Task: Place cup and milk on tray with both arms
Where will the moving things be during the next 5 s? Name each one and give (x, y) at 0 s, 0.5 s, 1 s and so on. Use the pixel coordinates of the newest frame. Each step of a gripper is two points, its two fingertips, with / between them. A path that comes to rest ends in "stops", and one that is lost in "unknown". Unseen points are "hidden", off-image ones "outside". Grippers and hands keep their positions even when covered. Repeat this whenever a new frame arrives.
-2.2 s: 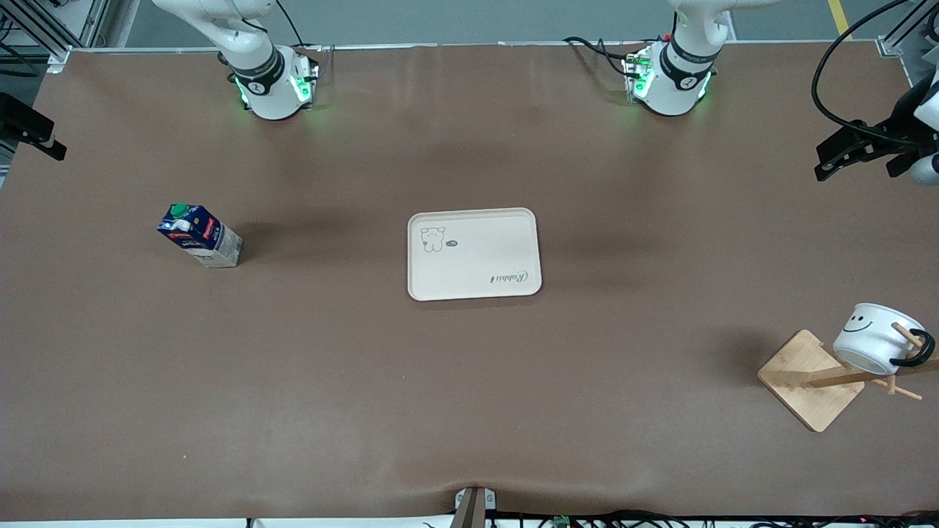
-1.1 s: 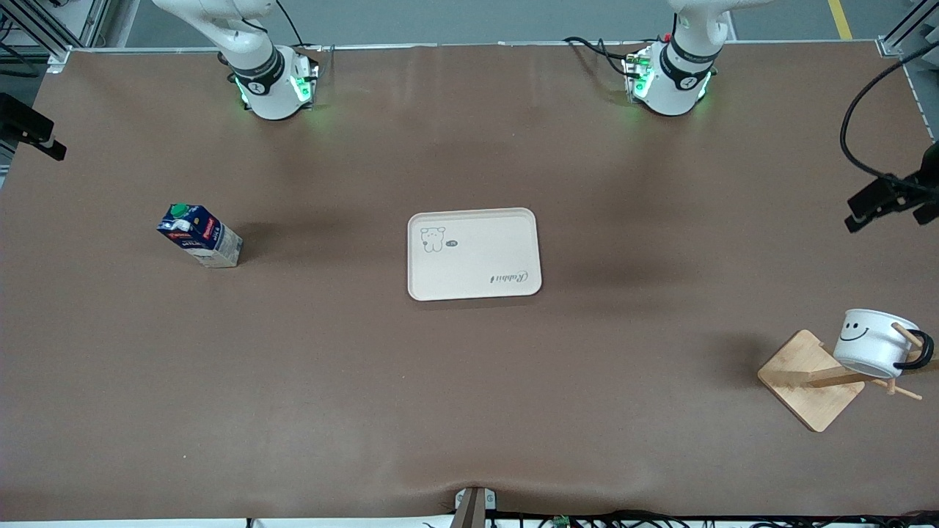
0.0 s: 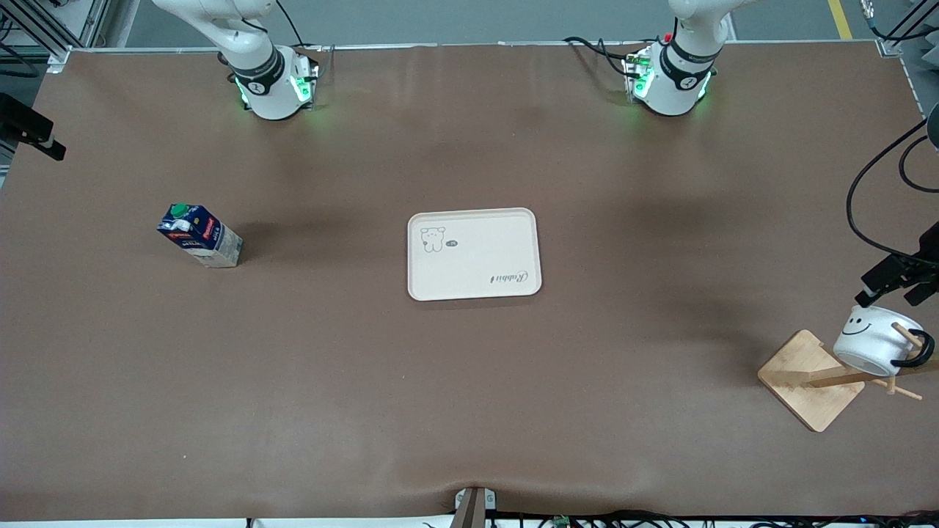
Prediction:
white smiley mug: (880, 340) (881, 342) (882, 344) (874, 339) (859, 328) (799, 295) (693, 271) (590, 254) hidden hidden hidden
robot's left gripper: (865, 304)/(910, 302) (856, 321)/(899, 320) (854, 332)/(871, 333) (849, 337)/(853, 338) (827, 318)/(831, 319) (771, 284)/(775, 284) (668, 259)/(672, 259) (551, 236)/(555, 236) (500, 222)/(503, 222) stops
robot's right gripper: outside/(61, 155) outside/(60, 155) outside/(60, 155) outside/(59, 156) outside/(59, 156) outside/(59, 156) outside/(58, 156) outside/(59, 156) outside/(58, 156) (10, 170)/(69, 167) (33, 197)/(88, 195)

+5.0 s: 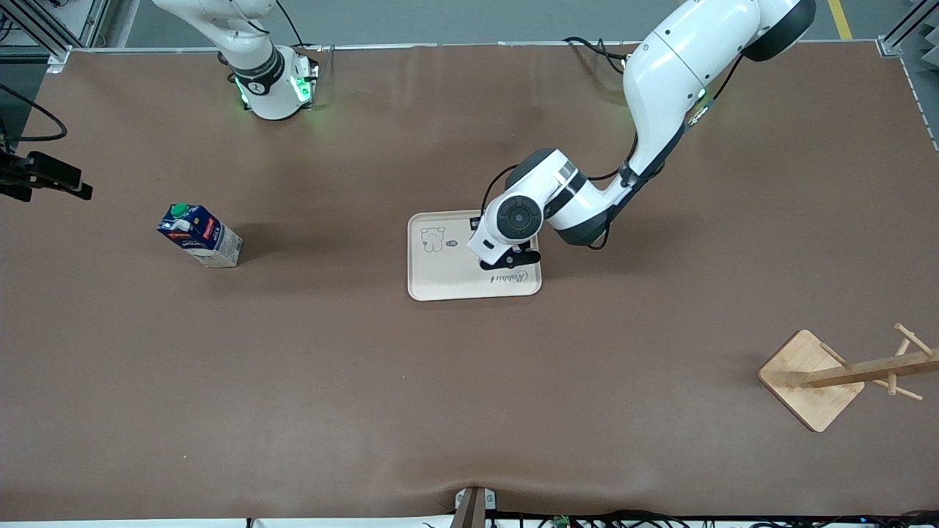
blue and white milk carton: (201, 236) (201, 236) (201, 236) (201, 236) (201, 236) (199, 238) (199, 240) (201, 239) (202, 232) (239, 219) (319, 212)
robot's left gripper: (494, 219)/(497, 219) (481, 225)/(507, 221) (476, 239)/(515, 232) (571, 259)/(618, 247) (715, 256)/(768, 246) (789, 223)/(855, 217) (796, 194)/(862, 187) (793, 167)/(858, 161) stops
robot's right gripper: (33, 196)/(88, 194) (84, 227)/(125, 227) (104, 228)/(142, 230) (140, 211)/(181, 224) (166, 211)/(205, 222) (170, 211)/(210, 217) (149, 208)/(193, 213) (152, 222)/(193, 230) (164, 219)/(199, 228) (182, 192)/(213, 199) (294, 183)/(322, 191)

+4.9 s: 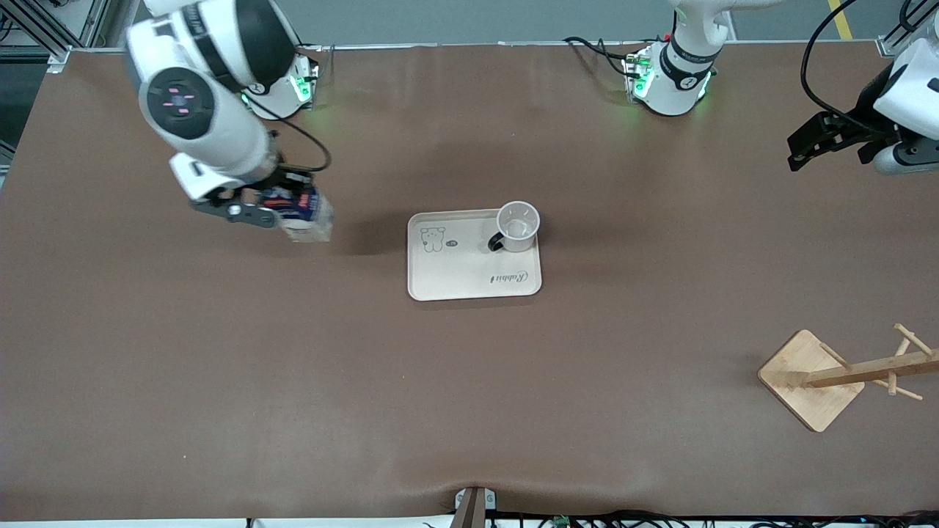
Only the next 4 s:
blue and white milk carton: (299, 210) (366, 223) (424, 236) (434, 238) stops
robot's left gripper: (794, 166)/(858, 159) (800, 168)/(864, 160) (808, 168)/(871, 160) stops
robot's right gripper: (270, 182)/(298, 188) (374, 216)/(399, 222) (409, 213)/(433, 219) (413, 210)/(449, 219) (413, 215)/(456, 225) (324, 193)/(371, 214) (248, 189)/(299, 213) (136, 197)/(197, 202) (31, 198)/(93, 196)

